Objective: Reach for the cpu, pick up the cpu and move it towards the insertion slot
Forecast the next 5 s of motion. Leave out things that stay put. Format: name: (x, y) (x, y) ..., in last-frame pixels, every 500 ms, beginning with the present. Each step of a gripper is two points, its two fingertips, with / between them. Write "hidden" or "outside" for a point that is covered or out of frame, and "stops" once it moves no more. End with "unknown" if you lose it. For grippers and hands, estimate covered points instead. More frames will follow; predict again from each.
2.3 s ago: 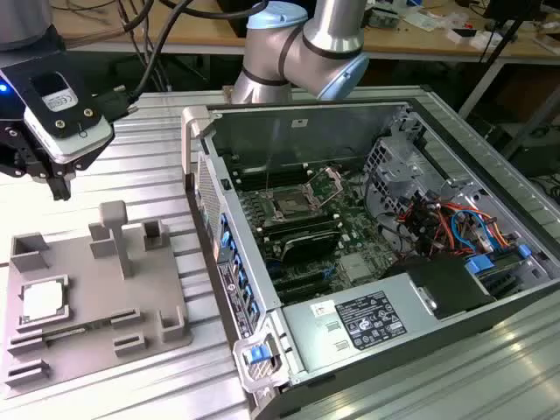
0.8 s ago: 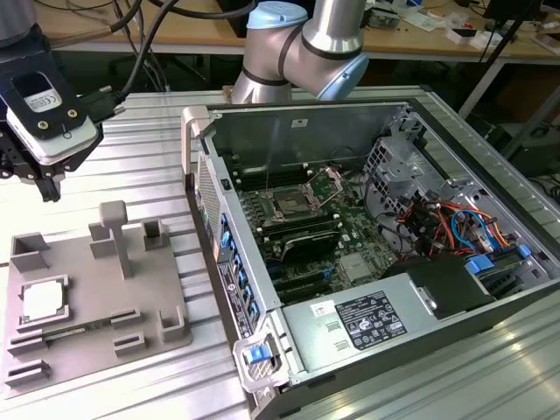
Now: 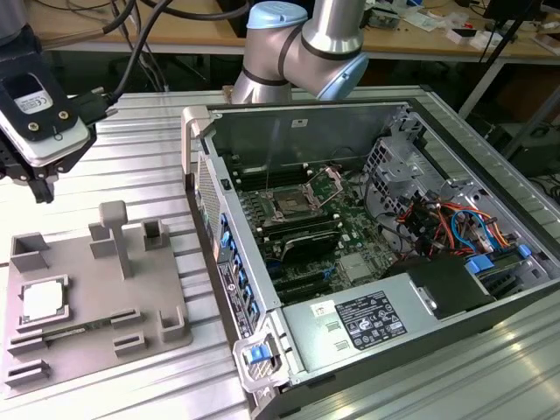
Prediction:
gripper: (49, 199)/(48, 199) (47, 200)/(47, 200) (47, 200)/(46, 200) (46, 200)/(45, 200) (44, 201)/(43, 201) (41, 201)/(41, 201) (40, 201)/(39, 201) (38, 202)/(37, 202) (33, 202)/(33, 203) (29, 204)/(29, 204) (26, 205)/(25, 205)

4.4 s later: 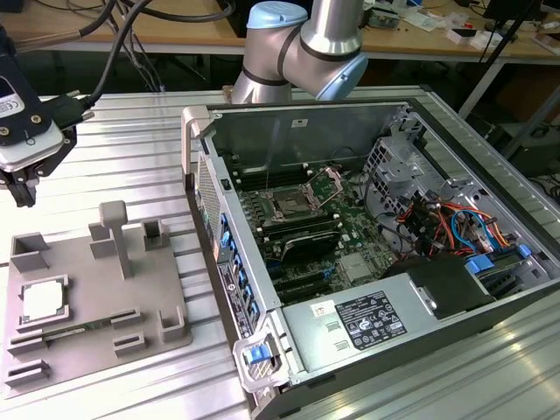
gripper: (30, 203)/(29, 203) (26, 204)/(26, 205) (25, 205)/(25, 205) (25, 205)/(24, 205) (22, 206)/(22, 206) (21, 208)/(20, 208) (19, 215)/(19, 215) (17, 217)/(16, 217) stops

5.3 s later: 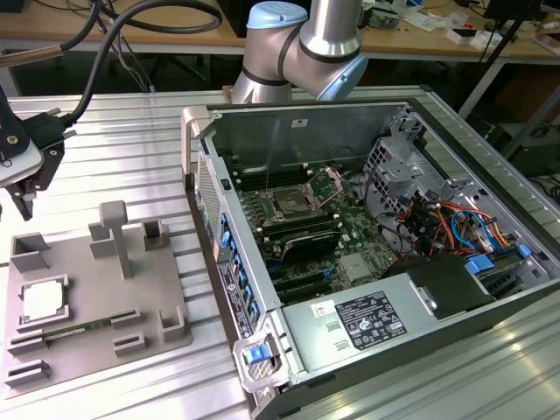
gripper: (24, 217)/(8, 220) (40, 214)/outside (46, 211)/outside (46, 212)/outside (47, 214)/outside (47, 214)/outside (48, 215)/outside (48, 216)/outside (49, 219)/outside (51, 222)/outside (53, 225)/outside

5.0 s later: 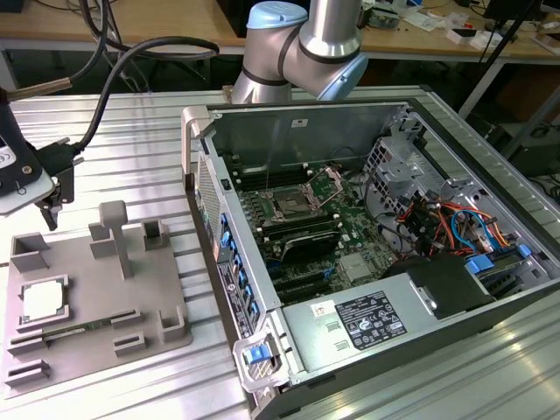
gripper: (53, 225)/outside (55, 229)/outside (57, 235)/outside (58, 242)/outside (58, 246)/outside (58, 246)/(0, 256) (60, 248)/(2, 258) (61, 251)/(5, 262) (63, 254)/(7, 265) (64, 257)/(9, 268) (65, 258)/(10, 269)

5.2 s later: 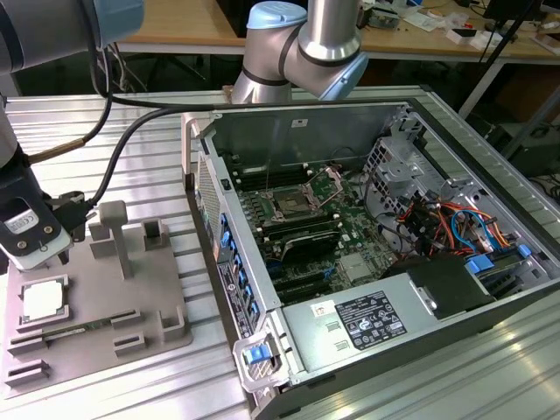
gripper: (65, 259)/(10, 269) (65, 258)/(10, 269) (65, 258)/(10, 269) (63, 259)/(8, 269) (60, 259)/(4, 270) (59, 260)/(3, 270) (59, 261)/(4, 272) (59, 262)/(4, 273) (60, 266)/(5, 277) (62, 270)/(7, 281) (63, 273)/(9, 284)

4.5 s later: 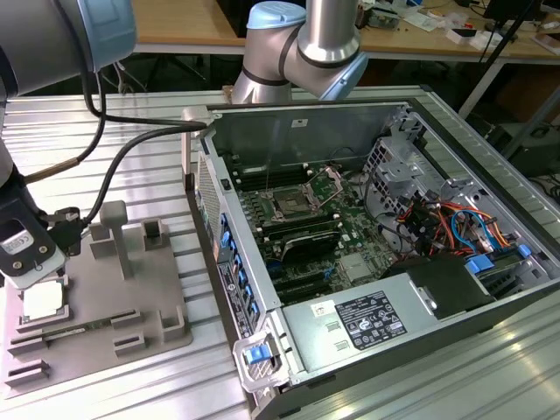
gripper: (62, 270)/(7, 281) (63, 273)/(9, 284) (65, 276)/(12, 287) (65, 276)/(12, 287) (65, 276)/(12, 287) (65, 277)/(13, 288) (66, 278)/(14, 289) (69, 289)/(19, 300) (69, 292)/(20, 304) stops

